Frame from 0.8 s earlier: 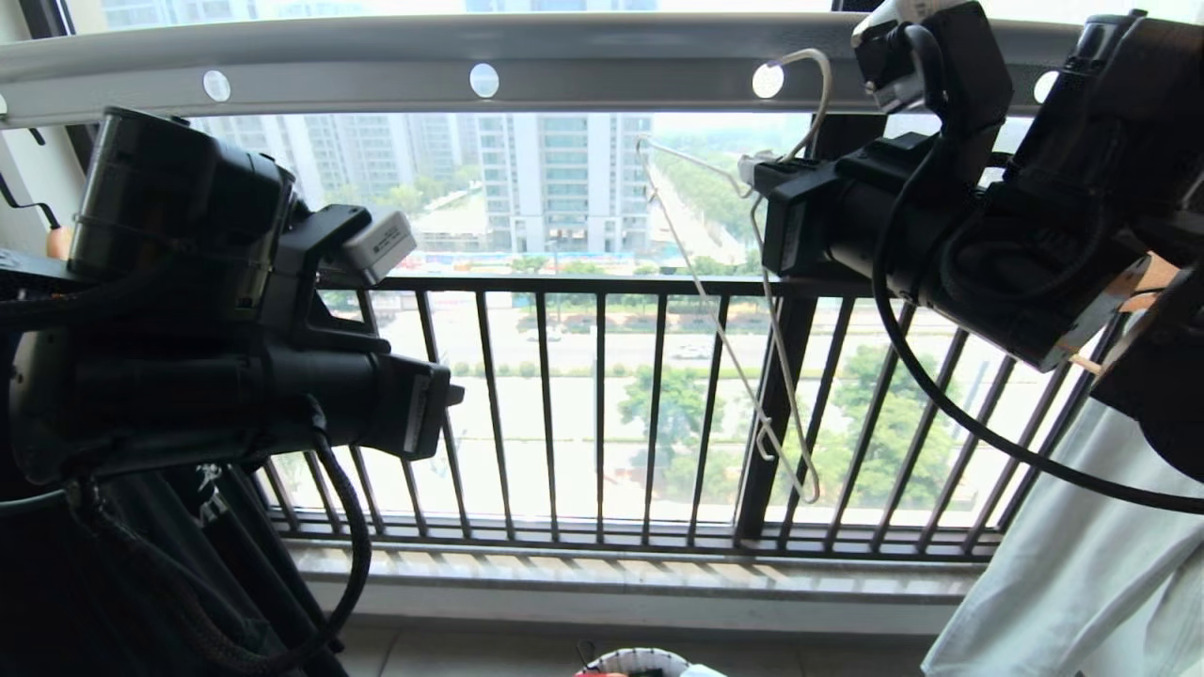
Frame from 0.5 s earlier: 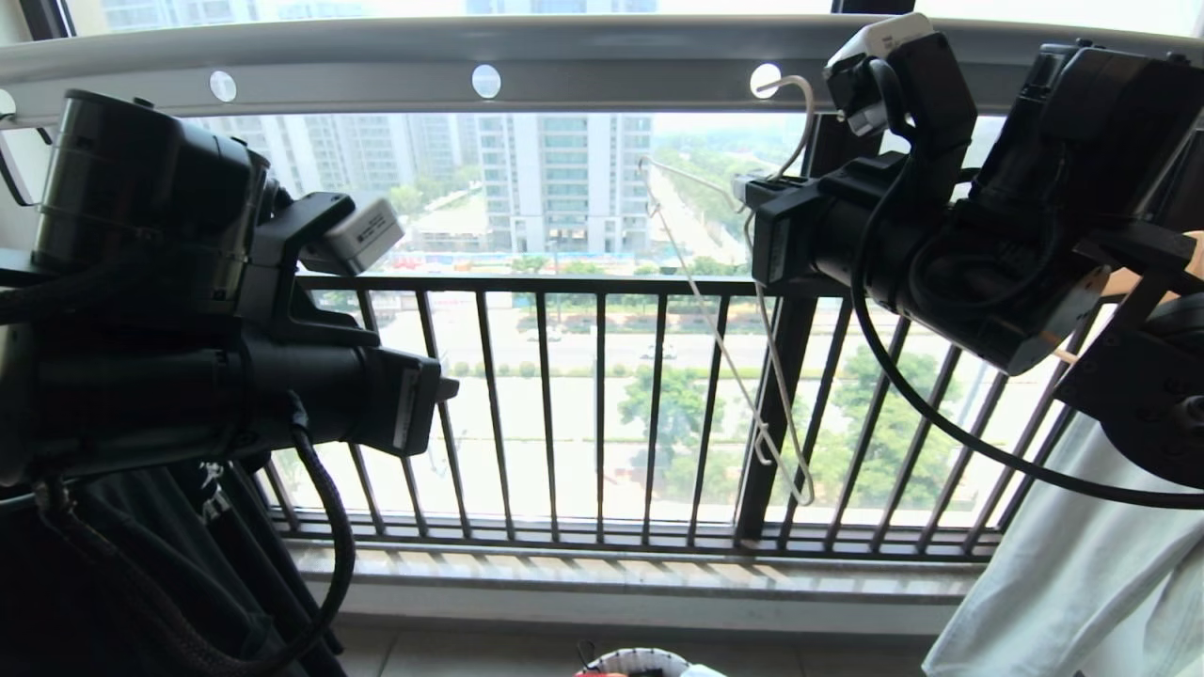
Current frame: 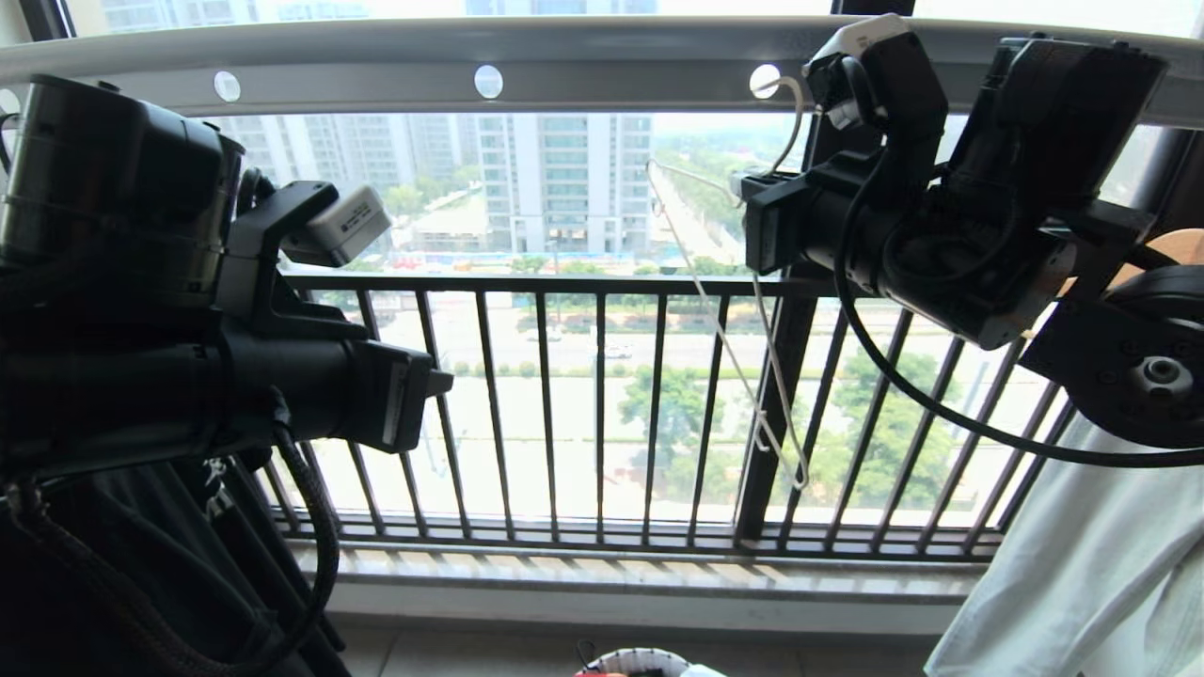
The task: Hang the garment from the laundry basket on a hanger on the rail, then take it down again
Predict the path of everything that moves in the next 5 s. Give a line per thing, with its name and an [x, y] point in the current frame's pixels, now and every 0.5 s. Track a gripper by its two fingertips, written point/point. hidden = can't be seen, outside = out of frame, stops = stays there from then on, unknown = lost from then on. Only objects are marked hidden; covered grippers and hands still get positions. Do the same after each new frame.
white wire hanger: [736, 290] [734, 291] [749, 307] [807, 326] [773, 314] [793, 311] [812, 309] [828, 306] [828, 301] [817, 298] [800, 296]
robot's left gripper: [448, 374]/[452, 375] [439, 365]/[443, 366] [435, 359]/[439, 360] [433, 358]/[437, 359] [412, 368]/[415, 369] [237, 497]/[241, 499] [38, 619]/[43, 620] outside outside outside outside
robot's right gripper: [743, 178]/[748, 176] [730, 182]/[735, 180] [721, 183]/[751, 171] [734, 208]/[818, 173] [903, 211]/[972, 181] [1119, 299]/[1121, 297] outside outside outside outside outside

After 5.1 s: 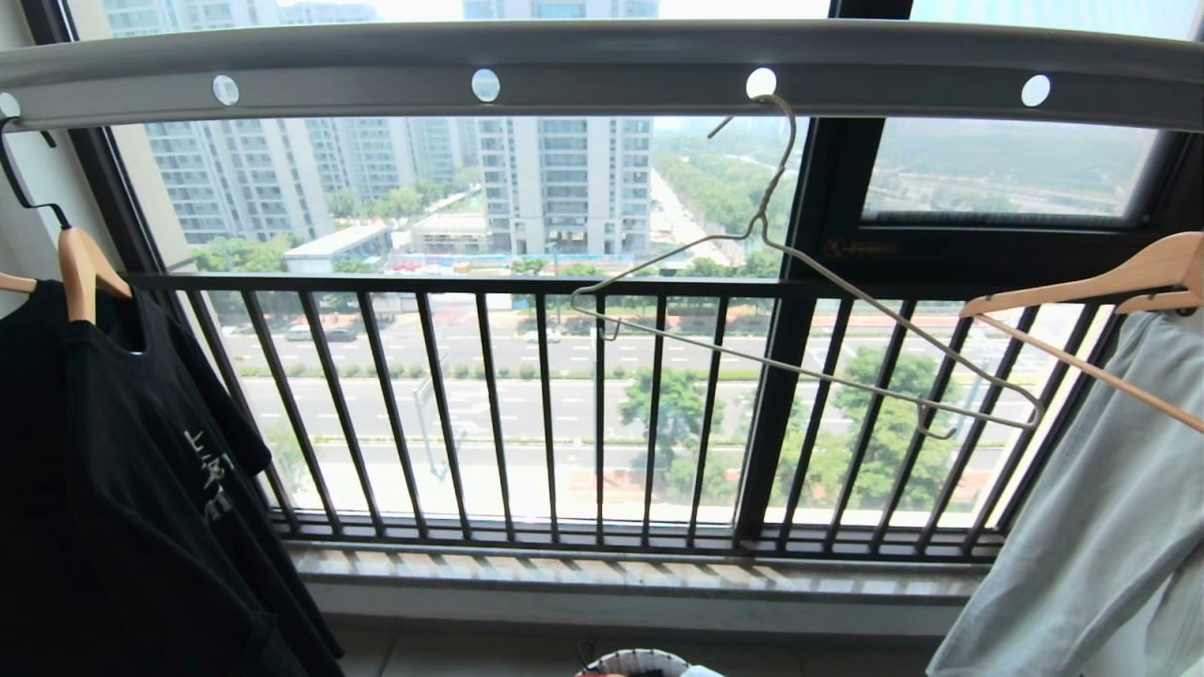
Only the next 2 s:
white wire hanger: [796, 295] [760, 286] [772, 290] [779, 289] [764, 288]

